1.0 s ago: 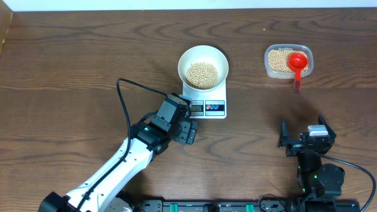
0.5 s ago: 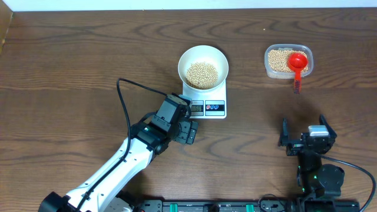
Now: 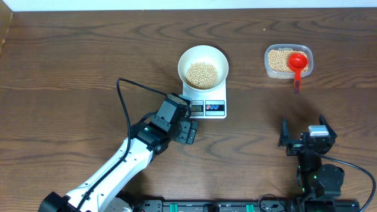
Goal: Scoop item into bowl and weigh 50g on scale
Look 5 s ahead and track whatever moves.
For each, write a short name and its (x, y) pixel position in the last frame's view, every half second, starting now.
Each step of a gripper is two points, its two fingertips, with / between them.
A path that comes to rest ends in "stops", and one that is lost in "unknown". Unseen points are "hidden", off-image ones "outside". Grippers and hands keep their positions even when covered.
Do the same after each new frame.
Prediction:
robot's left gripper: (171, 119)/(194, 127) (171, 119)/(194, 127) (171, 119)/(194, 127) (171, 119)/(194, 127) (171, 119)/(194, 127) (171, 119)/(194, 127) (170, 117)/(194, 126) (167, 111)/(190, 122) (140, 91)/(167, 101) (119, 99)/(149, 105) (114, 112)/(143, 117)

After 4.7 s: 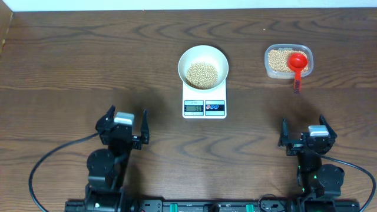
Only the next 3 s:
robot's left gripper: (115, 106)/(144, 111) (115, 114)/(144, 120) (111, 117)/(139, 121) stops

